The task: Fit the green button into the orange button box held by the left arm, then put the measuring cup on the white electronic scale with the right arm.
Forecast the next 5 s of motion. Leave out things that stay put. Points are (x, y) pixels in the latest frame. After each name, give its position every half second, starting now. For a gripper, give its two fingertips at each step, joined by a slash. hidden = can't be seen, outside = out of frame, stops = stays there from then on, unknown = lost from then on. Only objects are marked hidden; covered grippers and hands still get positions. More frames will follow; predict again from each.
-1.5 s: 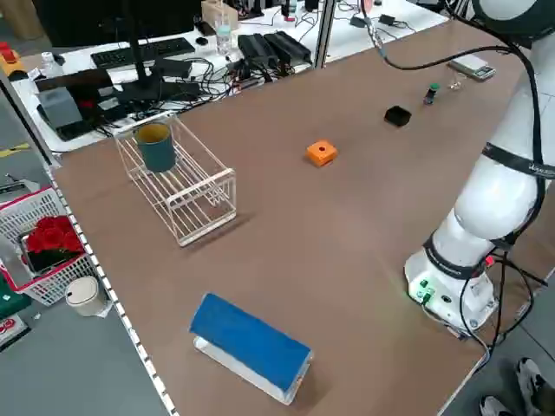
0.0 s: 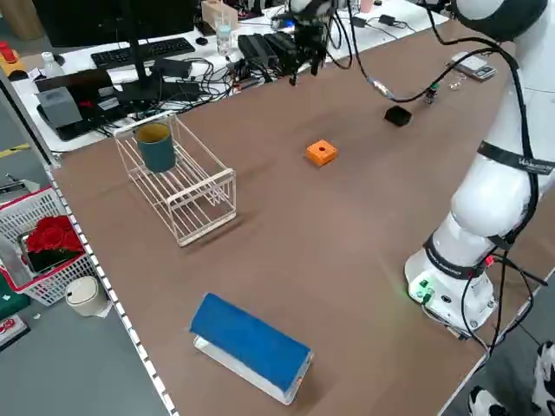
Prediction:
green push button: (431, 94) (431, 94) (431, 94) (431, 94) (431, 94) (431, 94) (431, 94) (431, 94) (427, 89) (419, 92) (411, 98)
left gripper: (293, 85)/(314, 75) (297, 104)/(318, 93) (302, 122)/(321, 111) (307, 136)/(327, 125) (314, 146)/(333, 135) (314, 148)/(333, 137) (314, 150)/(332, 138) (314, 152)/(332, 140) (312, 152)/(330, 141) (312, 155)/(330, 143) (312, 157)/(330, 145)
right gripper: outside outside (428, 82)/(441, 84) (428, 85)/(440, 87) (427, 89)/(437, 91) (427, 90)/(436, 92) (427, 91)/(436, 93) (428, 92)/(435, 94) (423, 87)/(431, 89) (416, 90)/(424, 92) (408, 96)/(416, 98)

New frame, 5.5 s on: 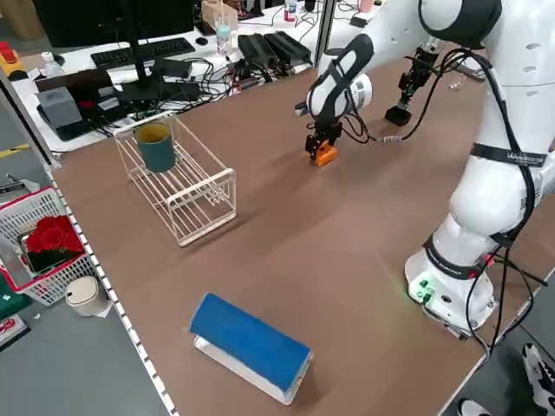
orange button box: (323, 153) (321, 150) (318, 137) (317, 115) (323, 103) (328, 92) (336, 86) (353, 84) (371, 83) (385, 83) (394, 87)
left gripper: (313, 159)/(330, 147) (311, 156)/(329, 145) (307, 142)/(326, 131) (307, 120)/(326, 109) (312, 109)/(331, 98) (318, 98)/(336, 86) (327, 93)/(344, 81) (344, 90)/(360, 79) (364, 89)/(377, 77) (379, 89)/(391, 78) (389, 92)/(400, 82)
right gripper: (400, 101)/(408, 104) (399, 102)/(407, 105) (399, 104)/(406, 107) (398, 105)/(406, 108) (397, 105)/(407, 107) (396, 104)/(407, 107) (395, 89)/(412, 91) outside outside outside outside

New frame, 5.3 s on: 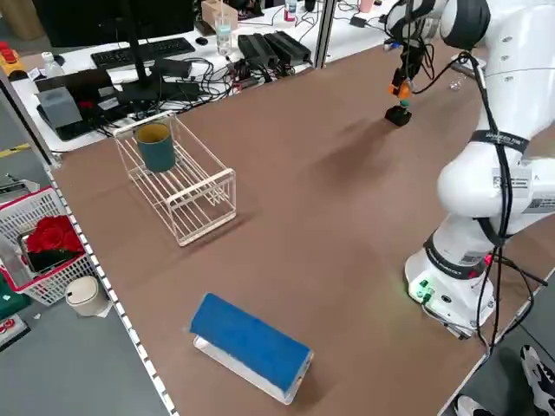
orange button box: (400, 89) (402, 92) (404, 94) (407, 97) (404, 101) stops
left gripper: (395, 94)/(405, 84) (397, 97)/(408, 87) (399, 99)/(410, 89) (401, 101)/(413, 92) (399, 105)/(410, 95) stops
right gripper: outside outside outside (450, 67)/(465, 69) (449, 69)/(464, 72) (448, 72)/(463, 75) (449, 75)/(463, 76) (450, 78)/(463, 78) stops

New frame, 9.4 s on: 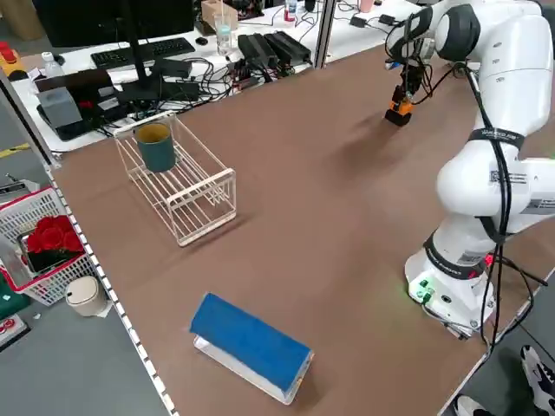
left gripper: (396, 110)/(407, 101) (395, 109)/(408, 98) (394, 107)/(409, 96) (394, 106)/(409, 95) (394, 104)/(409, 93) (395, 101)/(408, 91) (395, 98)/(408, 88) (400, 95)/(406, 90) stops
right gripper: (456, 77)/(462, 79) (456, 77)/(462, 79) (456, 76)/(462, 78) (456, 76)/(462, 77) (457, 74)/(463, 76) (459, 72)/(465, 74) (460, 70)/(467, 72) (464, 67)/(470, 69) stops

